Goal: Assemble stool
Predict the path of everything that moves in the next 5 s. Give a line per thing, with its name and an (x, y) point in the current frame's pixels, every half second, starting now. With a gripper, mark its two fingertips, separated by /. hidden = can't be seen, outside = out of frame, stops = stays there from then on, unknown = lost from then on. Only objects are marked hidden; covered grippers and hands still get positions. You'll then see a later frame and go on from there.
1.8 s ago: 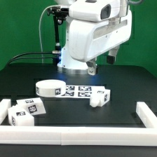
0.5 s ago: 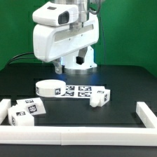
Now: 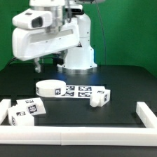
round white stool seat: (51, 88) (51, 88) (51, 88) (51, 88) (50, 88) (49, 88) (48, 86) (64, 78) (85, 88) (85, 88) (106, 108)
gripper: (44, 71)/(62, 65) (36, 74)/(54, 68) (31, 84)/(47, 78) (30, 84)/(46, 79) (26, 93)/(42, 87) (26, 93)/(40, 89) (32, 91)/(34, 90) (46, 79)/(47, 79) (65, 87)/(66, 87) (65, 88)/(66, 87) (88, 108)/(89, 108)

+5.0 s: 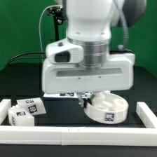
round white stool seat: (106, 108) (114, 112) (125, 119) (127, 121) stops
white stool leg: (100, 98) (100, 98) hidden (100, 98) (100, 98) (100, 98) (100, 98) (100, 98) (101, 98) (103, 98) (105, 98)
gripper: (88, 108)/(89, 108) (95, 112)/(96, 112) (105, 123)/(106, 123) (102, 121)/(108, 120) (91, 98)/(118, 96) (89, 90)/(115, 91) (88, 87)/(113, 88) (87, 92)/(109, 94) (94, 99)/(112, 100) (98, 99)/(108, 99) (99, 101)/(107, 98)

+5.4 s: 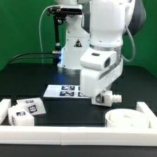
white stool leg: (105, 98) (107, 98) (97, 99) (93, 99) (91, 99) stops
gripper: (101, 101)/(106, 97) (105, 102)/(105, 97) (101, 101)/(95, 97) (99, 101)/(90, 98) (97, 101)/(86, 98) (99, 99)/(81, 91) (107, 97)/(98, 91) (105, 97)/(104, 91) (100, 92)/(112, 88) (98, 91)/(116, 89) (87, 93)/(111, 93)

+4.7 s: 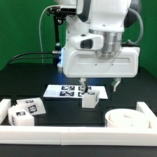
white stool leg: (91, 99) (91, 99) (91, 99) (91, 99) (91, 99) (91, 99) (91, 99) (95, 96) (102, 85) (113, 78) (121, 77)
gripper: (89, 92)/(111, 91) (87, 93)/(111, 94) (77, 93)/(100, 94) (78, 96)/(102, 93) (78, 95)/(102, 95) (81, 96)/(104, 97) (81, 98)/(102, 101) (85, 100)/(99, 101) (96, 82)/(108, 83) (101, 82)/(114, 83) (116, 75)/(131, 74)

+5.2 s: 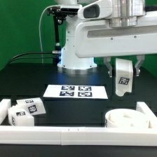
white stool leg: (124, 77) (124, 87) (117, 91) (121, 93) (121, 99) (122, 103) (121, 105) (120, 106) (119, 108) stops
gripper: (116, 76)/(131, 76) (114, 85)/(129, 84) (105, 87)/(120, 86) (112, 89)/(128, 87) (114, 97)/(129, 95) (114, 101)/(129, 99) (113, 106)/(128, 105) (112, 106)/(127, 105) (106, 98)/(136, 96) (105, 95)/(135, 92) (101, 95)/(129, 89)

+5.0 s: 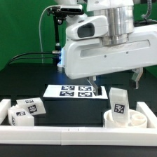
white stool leg: (119, 108) (119, 108) (119, 108) (120, 107) (121, 106) (125, 106) (133, 106) (142, 107) (144, 108) stops
gripper: (101, 95)/(129, 89) (107, 97)/(127, 90) (116, 101)/(123, 93) (124, 103)/(129, 95) (123, 101)/(130, 97) (123, 101)/(138, 99) (125, 100)/(141, 100) (134, 99)/(149, 101) (138, 98)/(148, 102) (130, 95)/(155, 99) (130, 92)/outside

